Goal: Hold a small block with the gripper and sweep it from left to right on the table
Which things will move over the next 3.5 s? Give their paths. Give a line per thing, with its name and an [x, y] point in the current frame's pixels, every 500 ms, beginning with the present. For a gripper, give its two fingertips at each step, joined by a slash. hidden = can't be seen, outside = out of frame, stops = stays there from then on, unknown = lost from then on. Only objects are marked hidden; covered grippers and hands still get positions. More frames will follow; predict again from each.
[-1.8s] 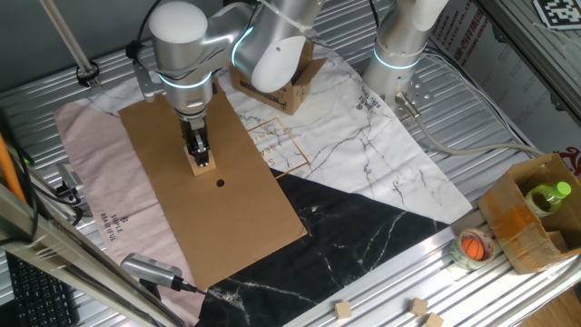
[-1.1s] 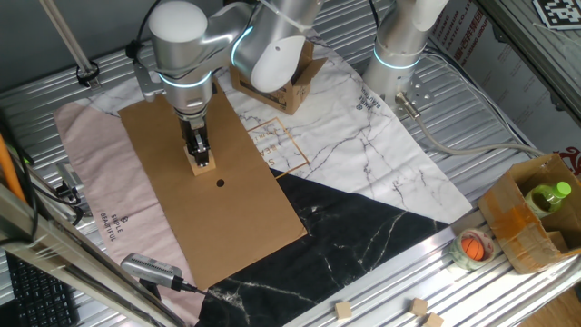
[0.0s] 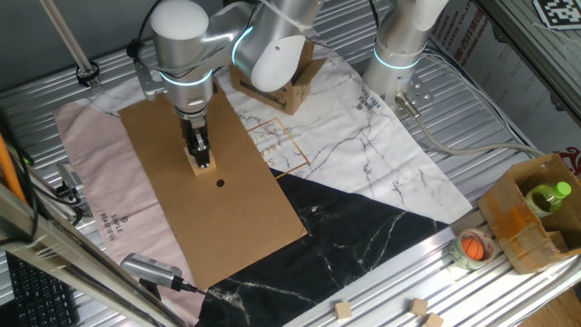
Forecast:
gripper: [201, 166]/[194, 148] [202, 168]/[192, 145] [202, 168]/[192, 145] [202, 166]/[190, 137] [198, 159]/[187, 133] [190, 149]/[180, 127] [183, 139]/[174, 120] [178, 138]/[173, 126]

